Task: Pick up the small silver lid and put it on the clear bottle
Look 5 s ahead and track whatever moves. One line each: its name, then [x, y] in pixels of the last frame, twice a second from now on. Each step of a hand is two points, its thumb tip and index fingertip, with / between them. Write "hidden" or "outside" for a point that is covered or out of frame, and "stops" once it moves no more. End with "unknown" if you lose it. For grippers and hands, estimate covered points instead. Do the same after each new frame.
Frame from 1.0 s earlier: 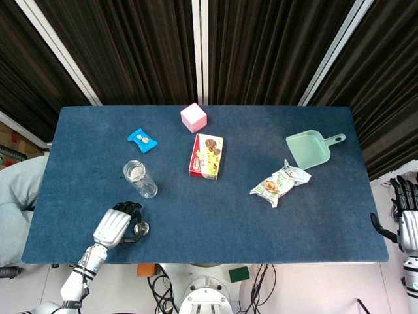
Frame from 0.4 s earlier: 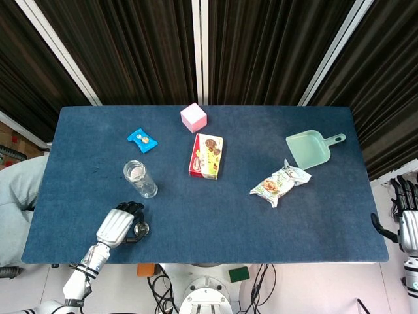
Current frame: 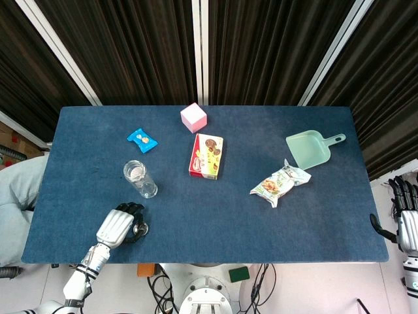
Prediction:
small silver lid: [140, 228] [140, 228] [139, 227] [120, 214] [99, 186] [133, 170] stops
left robot hand: [142, 231]/[140, 224] [140, 230]/[139, 224] [140, 229]/[138, 224] [120, 216]/[119, 211] [99, 187]/[97, 182] [132, 170]/[133, 165] [133, 170]/[134, 165] [133, 170]/[133, 166] [134, 171]/[135, 166] [135, 171]/[136, 166] [136, 172]/[138, 164]
right robot hand: [372, 215]/[390, 180] [371, 215]/[390, 181] [372, 215]/[391, 181] [371, 215]/[389, 181] [367, 215]/[384, 181] stops

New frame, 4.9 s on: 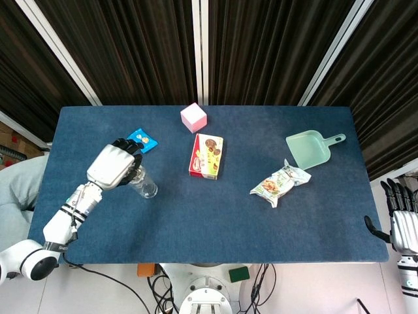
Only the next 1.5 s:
left robot hand: [135, 171]/[136, 167] [137, 172]/[145, 149] [139, 185]/[139, 147] [100, 211]/[88, 171]

